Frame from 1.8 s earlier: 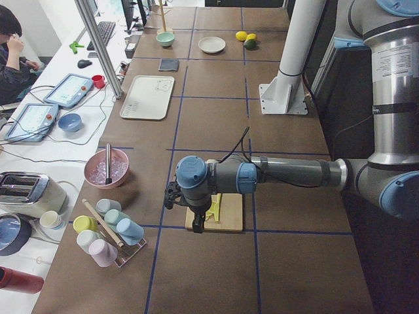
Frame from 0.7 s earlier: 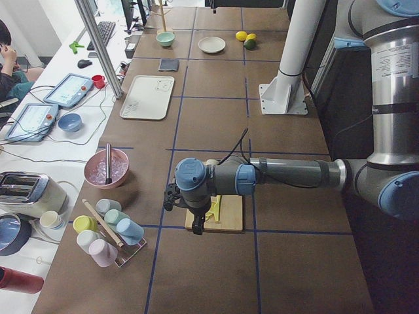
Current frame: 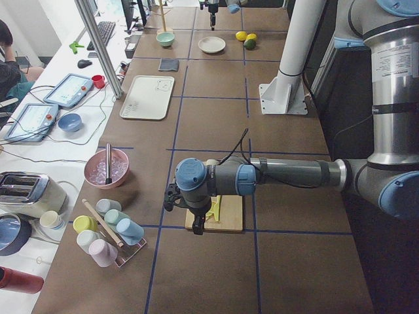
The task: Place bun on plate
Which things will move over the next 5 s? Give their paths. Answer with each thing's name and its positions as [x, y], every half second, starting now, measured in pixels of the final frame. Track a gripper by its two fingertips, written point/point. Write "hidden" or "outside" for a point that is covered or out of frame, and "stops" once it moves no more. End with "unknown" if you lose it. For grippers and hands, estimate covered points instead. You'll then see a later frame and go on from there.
round cream plate: [211, 44] [211, 44] [211, 44] [210, 46] [208, 49] [207, 66] [207, 85] [210, 95] stops
robot's right gripper: [212, 33]/[211, 29] [212, 38]/[211, 34] [212, 41]/[211, 37] [211, 40]/[211, 40] [205, 42]/[205, 42] [201, 57]/[201, 57] [206, 79]/[206, 79] [210, 86]/[210, 86] [210, 87]/[210, 86] [206, 83]/[207, 77] [201, 60]/[200, 53]

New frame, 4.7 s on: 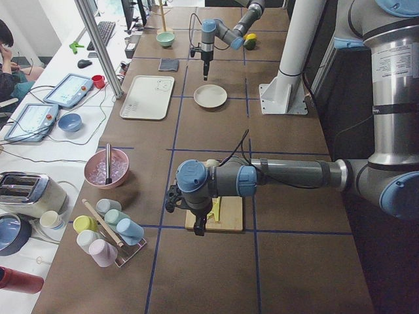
robot's left gripper: [203, 231]/[207, 207] [203, 231]/[207, 208] [203, 231]/[207, 208] [203, 230]/[207, 207] [201, 227]/[206, 204] [189, 219]/[195, 196] [178, 207]/[187, 186] [186, 188]/[194, 169] [200, 172]/[203, 156] [208, 170]/[212, 155] [209, 173]/[214, 159]
robot's right gripper: [203, 76]/[204, 70] [200, 48]/[199, 41] [204, 20]/[201, 14] [213, 8]/[211, 2] [216, 8]/[215, 2] stops

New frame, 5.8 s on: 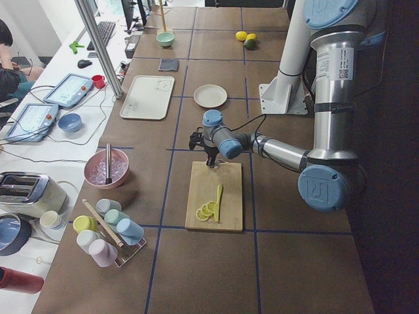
small white bun: [213, 164] [210, 150] [213, 127] [216, 102] [215, 95] [214, 94] hidden hidden hidden hidden [213, 94]
robot's left gripper: [212, 168]/[213, 162] [210, 153]/[211, 147] [217, 123]/[217, 119] [216, 104]/[216, 100] [215, 97]/[215, 93] [213, 98]/[213, 93] [213, 98]/[211, 88] [214, 105]/[216, 94] [208, 133]/[215, 120] [196, 179]/[206, 162] [195, 217]/[203, 195]

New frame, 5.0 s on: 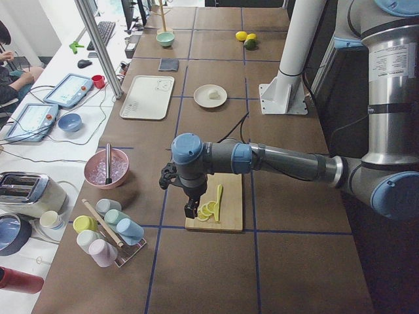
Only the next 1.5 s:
robot's left gripper: [195, 216]/[203, 194] [200, 229]/[206, 205] stops

